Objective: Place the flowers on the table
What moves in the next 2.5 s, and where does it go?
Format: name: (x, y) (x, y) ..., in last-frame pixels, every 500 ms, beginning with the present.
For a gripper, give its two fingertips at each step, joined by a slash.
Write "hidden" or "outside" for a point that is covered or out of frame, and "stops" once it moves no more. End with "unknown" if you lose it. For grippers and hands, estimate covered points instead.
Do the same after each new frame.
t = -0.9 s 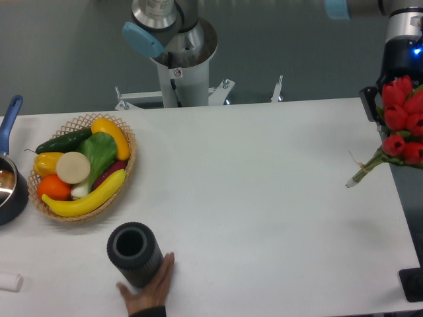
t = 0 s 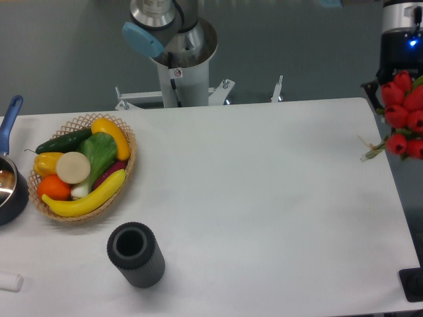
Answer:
red tulip bouquet: (403, 122) (358, 153) (313, 185) (276, 212) (268, 218) (266, 219)
gripper: (407, 136)/(392, 136) (360, 164)/(347, 163) (316, 180)/(305, 177) (281, 208)/(271, 203) (293, 212)/(261, 197) (311, 199)/(276, 186)

